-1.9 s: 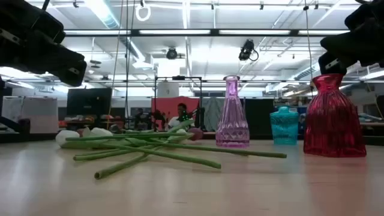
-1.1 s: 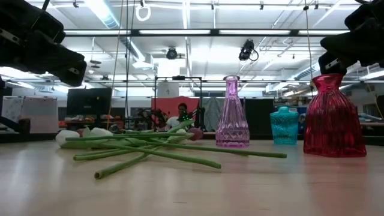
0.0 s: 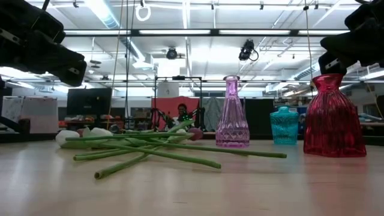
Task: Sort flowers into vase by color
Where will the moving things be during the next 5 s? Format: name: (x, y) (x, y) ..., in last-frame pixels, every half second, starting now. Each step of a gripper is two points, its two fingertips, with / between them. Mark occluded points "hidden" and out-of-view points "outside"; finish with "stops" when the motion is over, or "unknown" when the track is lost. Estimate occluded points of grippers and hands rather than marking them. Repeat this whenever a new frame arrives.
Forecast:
robot's left gripper: (81, 60)/(80, 60) (85, 34)/(84, 33) outside outside outside (104, 21)/(103, 20) (107, 23)/(106, 20) (111, 37)/(109, 31) (112, 43)/(110, 37) (111, 45)/(108, 38) (115, 74)/(115, 68)
robot's right gripper: (322, 43)/(320, 44) (322, 43)/(320, 44) (322, 13)/(321, 15) outside (303, 23)/(303, 24) (275, 28)/(274, 31) (212, 14)/(213, 20) (163, 28)/(168, 37) (144, 77)/(148, 85) (180, 119)/(183, 121) (186, 86)/(188, 89)

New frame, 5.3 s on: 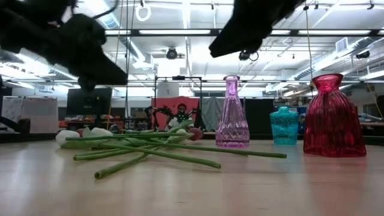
red tulip: (144, 140) (144, 140) (144, 140) (144, 140) (144, 140) (121, 130) (95, 120) (117, 133) (126, 138) stops
white tulip: (150, 149) (150, 149) (150, 149) (150, 149) (150, 149) (154, 131) (166, 112) (202, 134) (216, 143) stops
white tulip: (177, 145) (177, 145) (177, 145) (177, 145) (177, 145) (163, 134) (149, 124) (171, 143) (180, 151) stops
white tulip: (126, 148) (126, 148) (126, 148) (126, 148) (126, 148) (123, 142) (121, 135) (127, 144) (129, 148) stops
pink tulip: (171, 143) (171, 143) (171, 143) (171, 143) (171, 143) (167, 133) (166, 122) (185, 136) (192, 142) stops
robot's left gripper: (129, 82)/(129, 77) (151, 113)/(154, 110) (143, 121)/(149, 119) (132, 128)/(136, 125) (140, 97)/(142, 95) (140, 58)/(141, 53) (146, 38)/(147, 32) (145, 34)/(146, 28) (139, 41)/(140, 36) stops
robot's right gripper: (211, 50)/(212, 56) (234, 79)/(234, 83) (237, 85)/(236, 88) (214, 118)/(211, 120) (218, 153)/(218, 149) (226, 150)/(226, 149) (223, 59)/(223, 59) (227, 25)/(227, 25) (213, 82)/(213, 83) (176, 122)/(177, 120) (179, 131)/(180, 126)

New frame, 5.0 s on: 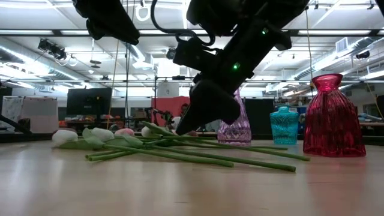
red tulip: (126, 138) (125, 102) (124, 65) (143, 34) (193, 11) (225, 2) (223, 3) (212, 13) (217, 24) (228, 39) (234, 52)
white tulip: (216, 143) (217, 137) (218, 131) (219, 131) (219, 138) stops
robot's left gripper: (137, 43)/(138, 38) (137, 43)/(138, 38) (135, 42)/(136, 37) (137, 21)/(137, 15) (143, 9)/(144, 2) outside (211, 29)/(215, 23) (210, 32)/(213, 27) (211, 29)/(215, 23) (222, 35)/(225, 30) (199, 35)/(202, 31)
robot's right gripper: (179, 131)/(180, 126) (190, 140)/(190, 137) (197, 100)/(197, 100) (207, 36)/(207, 36) (220, 11)/(220, 12) (237, 8)/(237, 9) (235, 36)/(235, 37) (227, 60)/(227, 60) (228, 64)/(229, 65) (230, 68)/(231, 69) (237, 69)/(238, 72)

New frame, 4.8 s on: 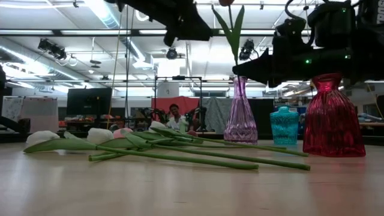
white tulip: (219, 141) (219, 141) (219, 141) (219, 141) (219, 141) (219, 141) (219, 141) (214, 138) (203, 38) (277, 2) (268, 3)
robot's left gripper: (208, 38)/(211, 34) (194, 43)/(196, 39) (182, 60)/(185, 56) (179, 60)/(181, 55) (176, 63)/(177, 58) (160, 50)/(158, 44) (143, 42)/(138, 34) (118, 21)/(110, 10) (116, 13)/(107, 2) (119, 15)/(112, 4) (121, 13)/(113, 1)
robot's right gripper: (232, 69)/(233, 71) (242, 60)/(243, 64) (262, 57)/(260, 64) (266, 42)/(261, 56) (262, 76)/(261, 85) (250, 134)/(254, 133) (255, 148)/(260, 146) (260, 151)/(260, 151) (228, 52)/(228, 53) outside (274, 28)/(274, 28)

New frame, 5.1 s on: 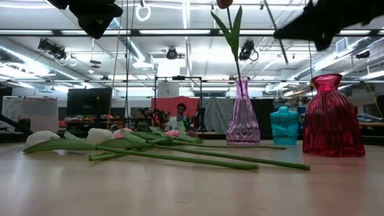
white tulip: (266, 3) (274, 26) (270, 47) (265, 69) (264, 75) stops
white tulip: (186, 151) (186, 151) (186, 151) (186, 151) (186, 151) (186, 151) (186, 151) (186, 151) (186, 151) (184, 151) (181, 140)
robot's left gripper: (121, 13)/(114, 1) (130, 17)/(126, 8) (133, 19)/(130, 11) (132, 19)/(129, 11) (132, 20)/(129, 12) (130, 25)/(127, 16) (126, 39)/(124, 31) (126, 39)/(122, 30) (125, 37)/(121, 29) stops
robot's right gripper: (274, 37)/(274, 37) (279, 68)/(279, 68) (275, 79)/(275, 79) (274, 93)/(275, 94) (270, 88)/(275, 89) (261, 31)/(265, 34) outside/(247, 1) (198, 24)/(198, 35) (195, 152)/(197, 152) (190, 125)/(194, 127) (204, 165)/(206, 162)

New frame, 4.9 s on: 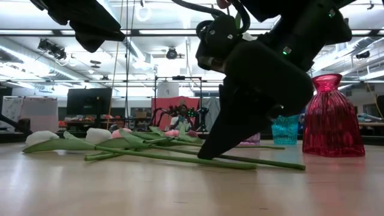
white tulip: (184, 151) (165, 75) hidden hidden (278, 42) (277, 31) (275, 18) (274, 5) (266, 25) (256, 35) (258, 18)
white tulip: (125, 151) (102, 164) (99, 167) stops
robot's left gripper: (123, 38)/(119, 29) (125, 5)/outside outside outside outside (149, 6)/outside (147, 5)/outside (149, 1)/outside (149, 3)/outside (151, 6)/outside outside
robot's right gripper: (204, 165)/(206, 161) (212, 89)/(212, 89) outside outside (306, 54)/(306, 54) (299, 8)/(299, 9) outside (275, 13)/(275, 13) (272, 49)/(272, 49) (269, 48)/(269, 48) (267, 39)/(267, 39)

